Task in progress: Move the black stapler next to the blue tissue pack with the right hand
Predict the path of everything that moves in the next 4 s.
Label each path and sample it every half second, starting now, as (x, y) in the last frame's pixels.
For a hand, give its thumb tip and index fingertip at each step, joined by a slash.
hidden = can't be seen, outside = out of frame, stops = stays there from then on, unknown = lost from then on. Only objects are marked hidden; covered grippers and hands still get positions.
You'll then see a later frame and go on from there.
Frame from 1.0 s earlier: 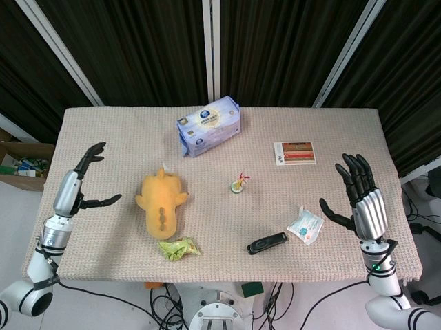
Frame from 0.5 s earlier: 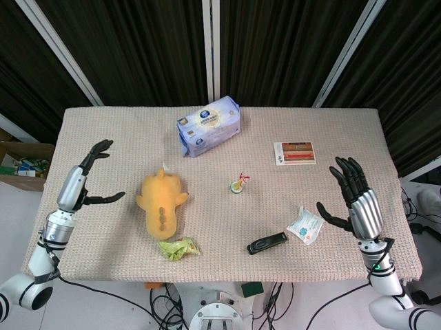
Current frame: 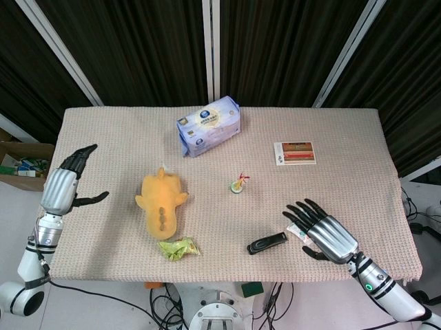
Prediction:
black stapler: (267, 243) (267, 243) (267, 243) (268, 240) (275, 201) (262, 166) (233, 161) stops
left robot hand: (108, 193)/(96, 146) (94, 206)/(86, 159) (92, 205)/(83, 159) (90, 206)/(81, 159) (84, 207)/(74, 161) (79, 209)/(68, 162) stops
right robot hand: (303, 247)/(283, 213) (289, 265)/(263, 234) (274, 256)/(260, 237) (256, 250)/(261, 232) (262, 210)/(270, 194) (248, 172)/(257, 157) (223, 166)/(226, 148) (259, 175)/(243, 137) (325, 189)/(318, 144)

